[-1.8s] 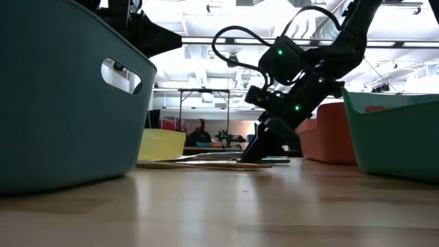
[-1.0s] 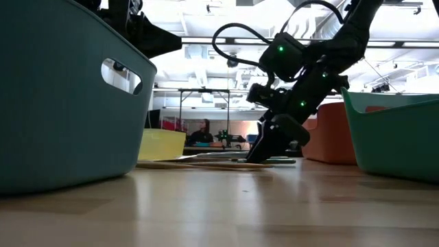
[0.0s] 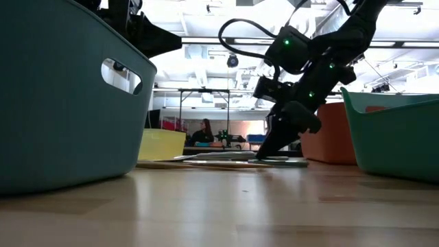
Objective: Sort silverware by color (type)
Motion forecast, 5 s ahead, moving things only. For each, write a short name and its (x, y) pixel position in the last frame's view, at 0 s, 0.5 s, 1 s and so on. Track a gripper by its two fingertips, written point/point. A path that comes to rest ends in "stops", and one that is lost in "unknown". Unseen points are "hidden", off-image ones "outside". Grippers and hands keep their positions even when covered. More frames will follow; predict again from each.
robot's left gripper: (183, 35)/(183, 30) (183, 35)/(183, 30) (183, 34)/(183, 30) (183, 34)/(183, 30) (183, 34)/(183, 30) (180, 37)/(180, 33) (170, 33)/(170, 28) (169, 38)/(169, 33) stops
robot's right gripper: (257, 157)/(257, 157) (239, 140)/(240, 140) (254, 167)/(254, 165) (262, 177)/(261, 175) (261, 176)/(261, 175) (265, 155)/(265, 155) (247, 134)/(247, 134) (288, 151)/(280, 147) (291, 160)/(283, 157) (299, 161)/(292, 159) (294, 167)/(288, 165)

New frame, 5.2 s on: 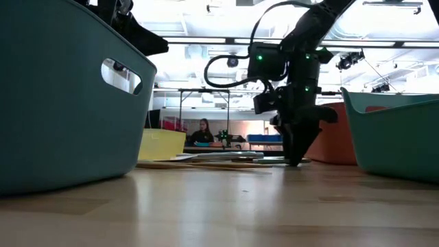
green-handled knife: (257, 161) (257, 162) (255, 159) (253, 156) (251, 155) (249, 154) (249, 157) (250, 162) stops
robot's left gripper: (169, 39)/(169, 34) (169, 39)/(169, 34) (167, 32)/(166, 27) (164, 31)/(163, 26) (163, 32)/(163, 27) (163, 32)/(163, 27) (168, 49)/(167, 44) (199, 99)/(199, 96) (184, 83)/(184, 79) (169, 62)/(169, 57) (170, 61)/(169, 57)
robot's right gripper: (299, 174)/(294, 172) (300, 173)/(299, 172) (294, 144)/(294, 144) (294, 146)/(294, 146) (294, 140)/(294, 140) (287, 125)/(287, 125) (285, 141)/(285, 141) (284, 141)/(284, 141) (252, 134)/(251, 134) (252, 154)/(247, 152) (254, 169)/(252, 167)

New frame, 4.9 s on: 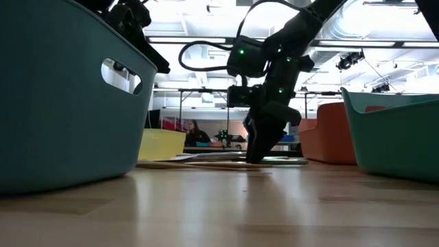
green-handled knife: (250, 162) (251, 163) (259, 161) (255, 161) (251, 161) (252, 161) (258, 162) (264, 164) stops
grey-handled knife: (211, 156) (211, 156) (211, 156) (205, 157) (200, 157) (204, 158) (208, 158) stops
robot's left gripper: (170, 61)/(169, 56) (170, 62)/(169, 57) (167, 61)/(165, 56) (151, 49)/(149, 44) (152, 50)/(150, 45) (151, 51)/(149, 47) stops
robot's right gripper: (253, 168)/(250, 166) (257, 170)/(257, 170) (261, 159)/(261, 159) (257, 143)/(257, 143) (250, 149)/(250, 149) (260, 159)/(257, 158) (272, 162)/(269, 162) (282, 165)/(277, 164) (290, 169)/(287, 168) (297, 179)/(299, 177) (301, 185)/(301, 184)

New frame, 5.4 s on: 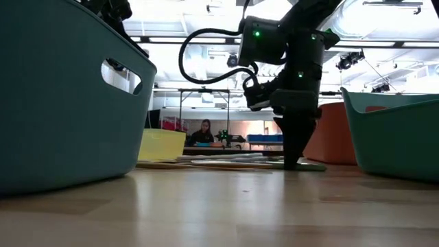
green-handled knife: (265, 165) (282, 165) (284, 165) (283, 165) (282, 165) (290, 164) (295, 163) (287, 164) (279, 164) stops
robot's left gripper: (150, 54)/(148, 49) (150, 53)/(149, 49) (150, 53)/(150, 48) (150, 53)/(149, 49) (150, 54)/(149, 50) (150, 54)/(150, 50) (143, 60)/(144, 57) (143, 59)/(144, 56) (169, 67)/(169, 66) (180, 70)/(180, 70) (169, 58)/(169, 58)
robot's right gripper: (301, 180)/(301, 179) (305, 147)/(305, 147) (289, 147)/(289, 147) (284, 164)/(280, 162) (291, 178)/(289, 177) (293, 177)/(292, 177) (291, 151)/(291, 152) (299, 150)/(299, 150) (298, 144)/(298, 144) (261, 136)/(261, 136) (218, 149)/(218, 149)

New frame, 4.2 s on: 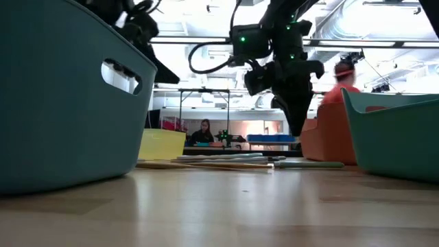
green-handled knife: (276, 165) (276, 165) (276, 165) (279, 165) (283, 165) (283, 165) (278, 165) (259, 164) (248, 163) stops
robot's left gripper: (180, 72)/(180, 72) (175, 63)/(175, 63) (168, 59)/(168, 59) (168, 59)/(168, 59) (168, 57)/(168, 57) (169, 61)/(169, 61) (172, 66)/(172, 66) (172, 66)/(172, 66) (188, 83)/(188, 83) (206, 111)/(206, 111) (220, 142)/(220, 142)
robot's right gripper: (296, 135)/(296, 135) (239, 137)/(239, 137) (220, 155)/(220, 155) (226, 157)/(226, 157) (251, 160)/(251, 160) (263, 153)/(263, 153) (262, 165)/(262, 165) (227, 164)/(227, 164) (248, 141)/(248, 141) (279, 130)/(279, 130) (278, 108)/(278, 108)

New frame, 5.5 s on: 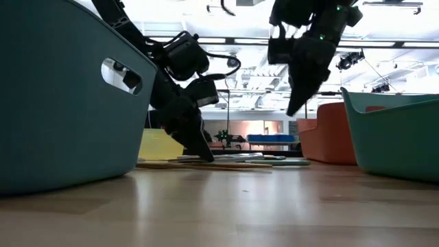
green-handled knife: (247, 163) (246, 163) (246, 163) (245, 162) (245, 160) (246, 160) (246, 160) (247, 160) (235, 119) (228, 84) (225, 61)
robot's left gripper: (213, 151)/(213, 151) (211, 152)/(211, 152) (211, 152)/(211, 152) (211, 152)/(211, 152) (213, 151)/(213, 151) (215, 149)/(215, 149) (214, 149)/(214, 149) (208, 125)/(208, 125) (188, 69)/(188, 69) (162, 15)/(162, 15) (153, 5)/(153, 5)
robot's right gripper: (289, 116)/(289, 116) (293, 137)/(292, 137) (295, 156)/(290, 156) (301, 169)/(297, 167) (302, 168)/(302, 168) (305, 171)/(303, 170) (303, 171)/(302, 170) (304, 171)/(303, 171) (294, 143)/(294, 143) (257, 83)/(257, 83) (244, 88)/(245, 88)

